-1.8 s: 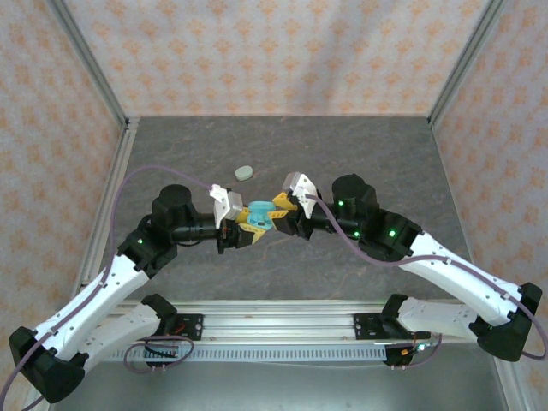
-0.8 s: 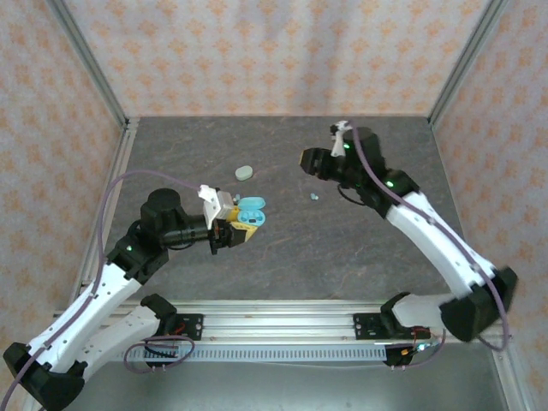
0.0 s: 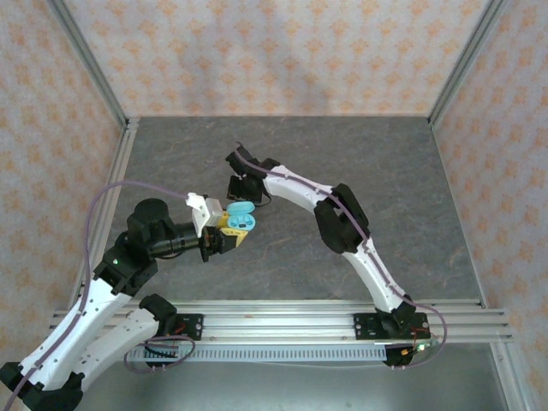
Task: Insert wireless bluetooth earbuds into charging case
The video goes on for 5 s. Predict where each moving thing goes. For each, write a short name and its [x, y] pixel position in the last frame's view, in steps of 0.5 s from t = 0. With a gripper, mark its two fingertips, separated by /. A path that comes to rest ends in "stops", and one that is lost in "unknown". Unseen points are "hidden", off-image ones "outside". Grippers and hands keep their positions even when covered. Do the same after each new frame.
small blue earbud: hidden [236, 198] [236, 198] hidden hidden hidden hidden [272, 207] [255, 214] [247, 215] [242, 213]
robot's left gripper: [241, 220]/[245, 230] [241, 221]/[245, 231] [240, 220]/[245, 231] [239, 221]/[243, 232] [238, 222]/[243, 232] [244, 216]/[249, 227] [248, 215]/[253, 225] [247, 213]/[252, 223] stops
robot's right gripper: [231, 198]/[239, 198] [233, 189]/[241, 189] [234, 196]/[242, 196] [236, 197]/[238, 197] [247, 202]/[248, 202] [284, 192]/[284, 192] [300, 188]/[300, 188] [275, 200]/[276, 200] [257, 209]/[257, 209] [251, 209]/[251, 209] [246, 207]/[246, 207]

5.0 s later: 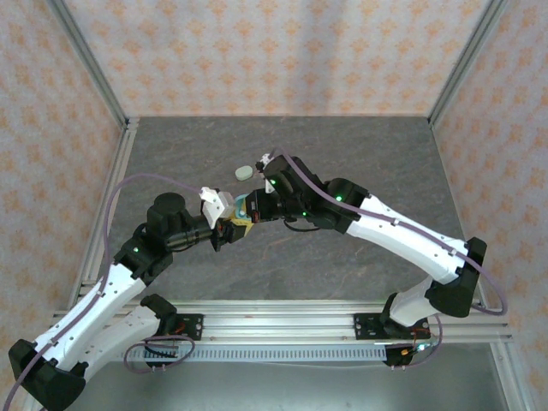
robot's right gripper: [246, 207]/[246, 207] [245, 209]/[246, 209] [244, 210]/[251, 207] [242, 210]/[249, 207] [239, 207]/[244, 205] [236, 208]/[246, 204] [244, 200]/[254, 196] [299, 170]/[310, 168] [316, 196]/[323, 195] [306, 194]/[311, 192] [306, 196]/[313, 193]

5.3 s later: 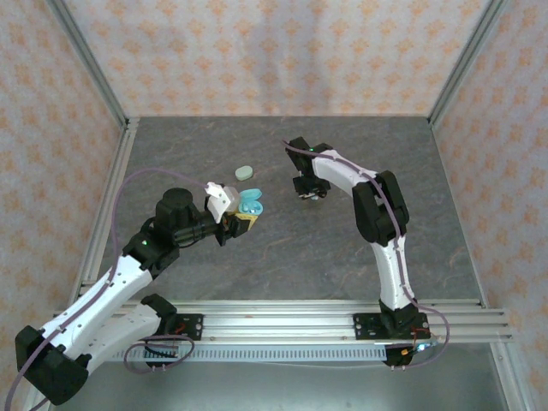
small blue earbud: [314, 197] [314, 199] hidden [297, 196] [277, 206] [267, 209] [262, 209] stops
robot's right gripper: [307, 197]/[313, 194] [309, 198]/[312, 196] [310, 192]/[311, 191] [301, 184]/[301, 184] [275, 201]/[275, 201] [264, 203]/[264, 203] [263, 205]/[263, 205] [261, 206]/[262, 206] [258, 210]/[262, 206] [259, 209]/[265, 204] [270, 203]/[274, 197]

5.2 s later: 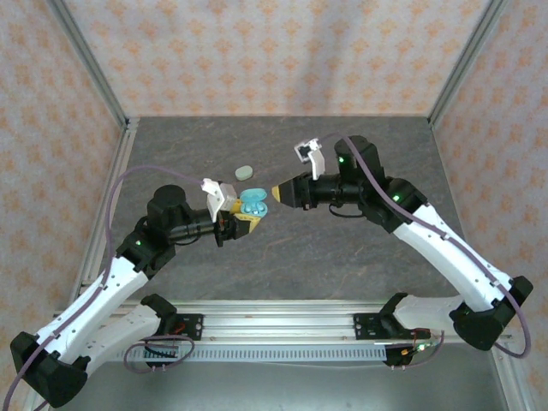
blue charging case: [253, 203] [260, 198] [271, 194] [275, 195] [275, 192] [273, 189] [273, 185] [283, 182] [281, 201] stops
small blue earbud: [248, 208] [254, 203] [266, 200] hidden hidden hidden hidden hidden hidden hidden hidden
small blue earbud: [259, 208] [265, 203] [277, 200] hidden hidden hidden hidden hidden hidden hidden hidden
robot's left gripper: [254, 207]/[258, 217] [258, 204]/[262, 213] [274, 198]/[277, 208] [276, 195]/[280, 205] [277, 191]/[280, 201] [279, 185]/[283, 195] [271, 177]/[285, 204] [236, 182]/[259, 211] [220, 197]/[246, 221] [214, 199]/[241, 221] [205, 195]/[235, 214]
robot's right gripper: [273, 193]/[278, 189] [274, 171]/[281, 169] [278, 171]/[284, 170] [282, 185]/[289, 183] [281, 186]/[288, 188] [275, 184]/[277, 186] [273, 179]/[274, 181] [285, 178]/[288, 181] [280, 197]/[284, 200] [277, 198]/[285, 201] [288, 187]/[305, 188]

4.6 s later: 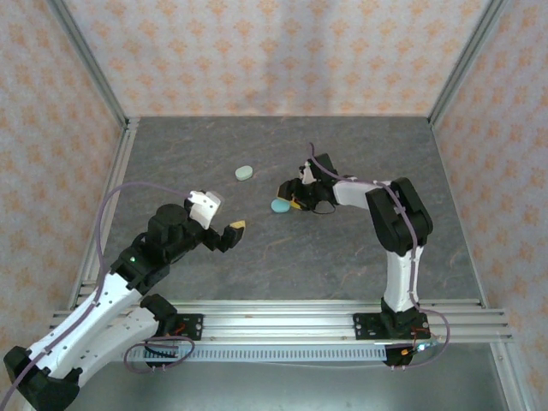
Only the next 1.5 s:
robot's left gripper: [215, 199]/[242, 222] [192, 192]/[225, 206] [156, 198]/[191, 199] [154, 197]/[187, 196]
robot's right gripper: [278, 198]/[288, 201] [295, 181]/[316, 180] [353, 194]/[385, 192] [370, 194]/[401, 197]

